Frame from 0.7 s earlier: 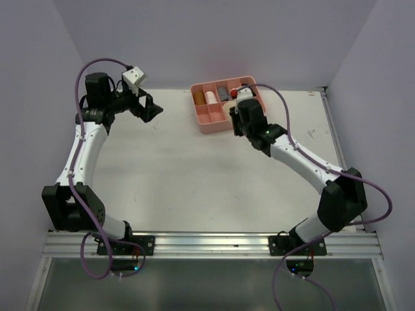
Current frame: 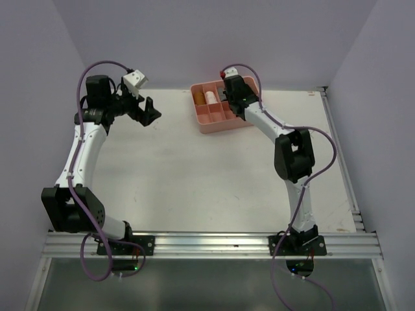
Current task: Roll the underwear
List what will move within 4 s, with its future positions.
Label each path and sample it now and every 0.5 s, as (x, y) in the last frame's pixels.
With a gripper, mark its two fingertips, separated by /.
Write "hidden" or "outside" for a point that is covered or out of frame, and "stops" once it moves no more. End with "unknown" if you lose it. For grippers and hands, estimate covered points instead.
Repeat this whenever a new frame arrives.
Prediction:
robot's left gripper: (145, 100)/(161, 113) (146, 105)/(161, 118) (147, 108)/(162, 121) (147, 109)/(162, 122) (148, 111)/(162, 123) stops
robot's right gripper: (239, 103)/(243, 101) (235, 110)/(239, 108) (232, 110)/(236, 108) (229, 115)/(233, 114) (230, 117)/(234, 115) (231, 118)/(234, 117) (231, 119)/(234, 118) (228, 117)/(237, 115) (228, 113)/(241, 110)

